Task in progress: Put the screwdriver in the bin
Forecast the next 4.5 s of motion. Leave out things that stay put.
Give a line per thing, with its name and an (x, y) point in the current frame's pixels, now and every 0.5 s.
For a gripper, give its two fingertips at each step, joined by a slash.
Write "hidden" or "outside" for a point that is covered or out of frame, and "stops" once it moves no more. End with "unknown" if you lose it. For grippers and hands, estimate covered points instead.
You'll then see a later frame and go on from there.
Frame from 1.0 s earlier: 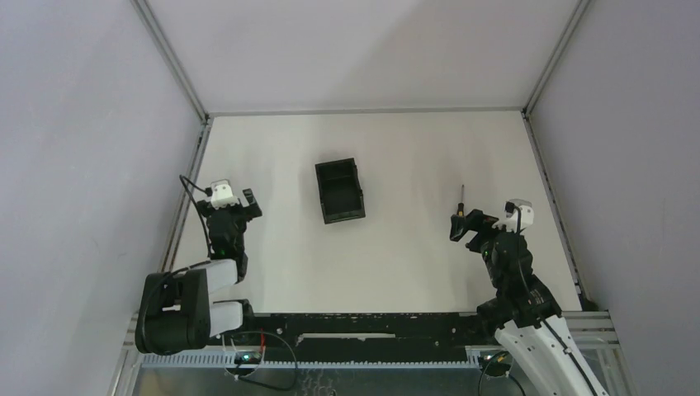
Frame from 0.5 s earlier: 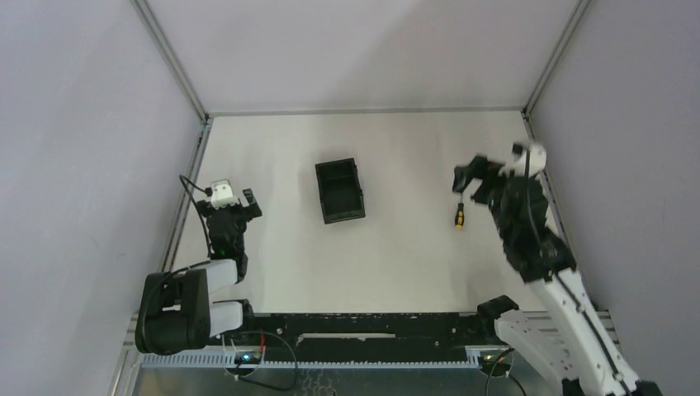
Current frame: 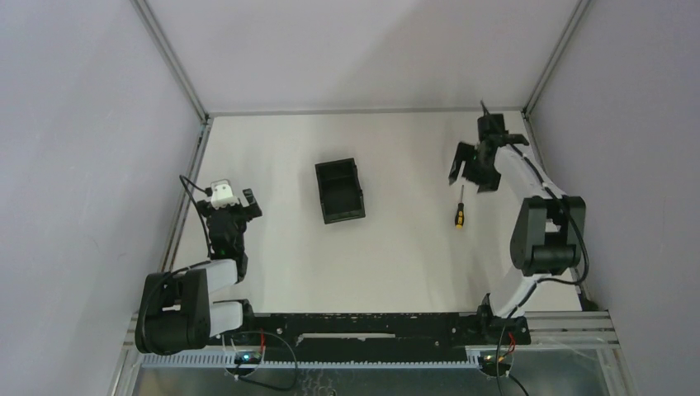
screwdriver with yellow and black handle: (460, 209) (463, 199) (468, 180) (466, 163) (366, 169) (338, 178) hidden hidden (338, 199) (338, 199)
right gripper: (451, 183)/(478, 191) (453, 191)/(473, 197) (462, 175)/(475, 178) (462, 162)/(469, 163) (362, 167)/(368, 165) (333, 182)/(339, 180) (342, 199)/(351, 196) (365, 204)/(381, 199) (392, 224)/(411, 220) (412, 244)/(432, 244)

